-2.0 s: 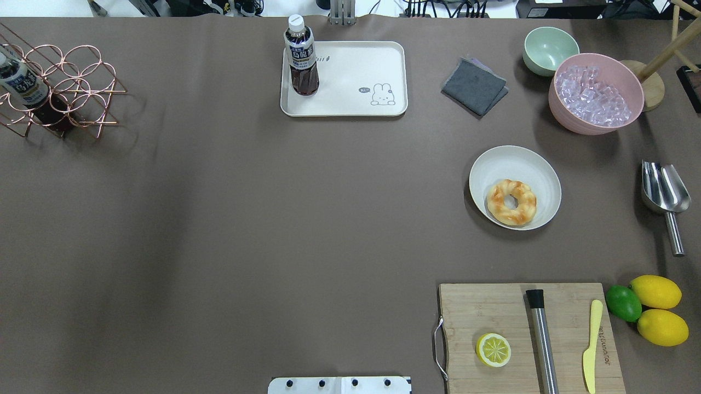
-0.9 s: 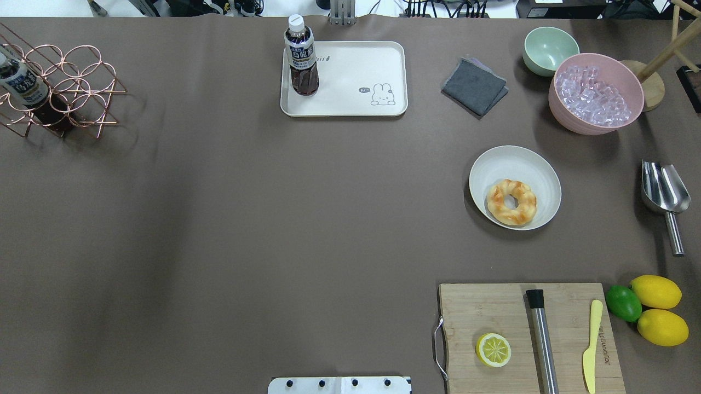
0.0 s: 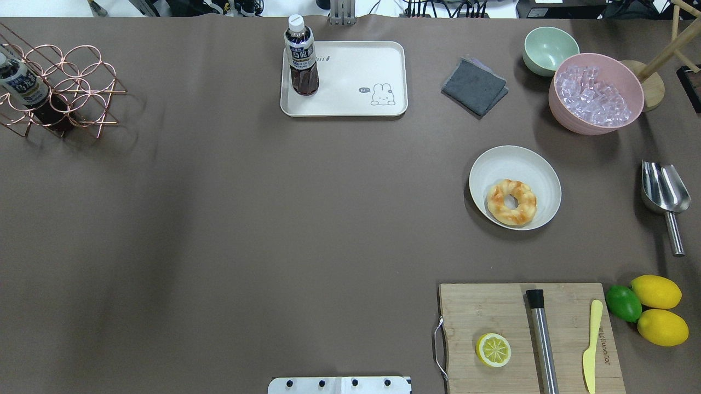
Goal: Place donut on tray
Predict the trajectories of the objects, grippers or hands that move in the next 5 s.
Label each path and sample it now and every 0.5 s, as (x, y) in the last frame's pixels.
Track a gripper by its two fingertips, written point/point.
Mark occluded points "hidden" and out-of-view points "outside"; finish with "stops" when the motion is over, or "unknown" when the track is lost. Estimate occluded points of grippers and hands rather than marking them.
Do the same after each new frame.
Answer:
black robot gripper: outside outside outside outside outside (607, 138)/(610, 136) (581, 149)/(585, 148) (552, 164)/(556, 163) (542, 172)/(546, 171) (537, 177)/(542, 177) (535, 182)/(539, 182)

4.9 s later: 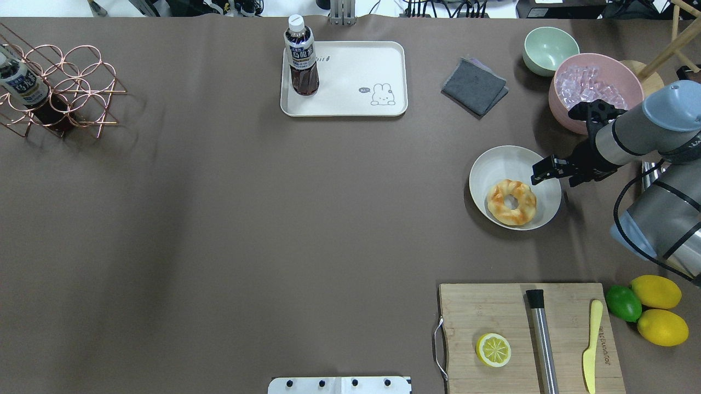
white plate: (515, 187) (509, 188) (507, 188) (497, 191) (485, 180) (444, 142) (413, 114) (382, 86) (369, 72) stops
golden donut: (512, 202) (505, 204) (503, 202) (494, 205) (481, 194) (439, 156) (408, 128) (378, 101) (365, 85) stops
black robot gripper: (533, 182)/(538, 182) (545, 187)/(546, 186) (545, 188)/(547, 187) (539, 189)/(541, 188) (527, 178)/(529, 176) (487, 143)/(489, 142) (455, 116)/(457, 115) (423, 89)/(425, 88) (410, 76)/(411, 74) stops

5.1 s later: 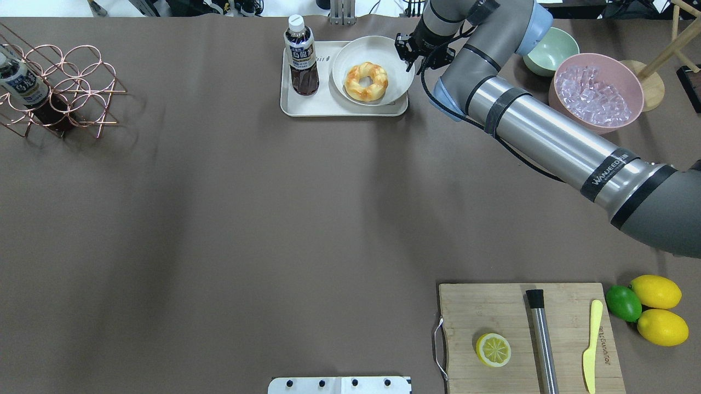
black robot gripper: (407, 70)/(414, 71) (410, 68)/(416, 68) (412, 65)/(418, 65) (424, 72)/(430, 71) (472, 105)/(476, 104) (546, 147)/(550, 146) (589, 166)/(594, 165) outside outside outside outside

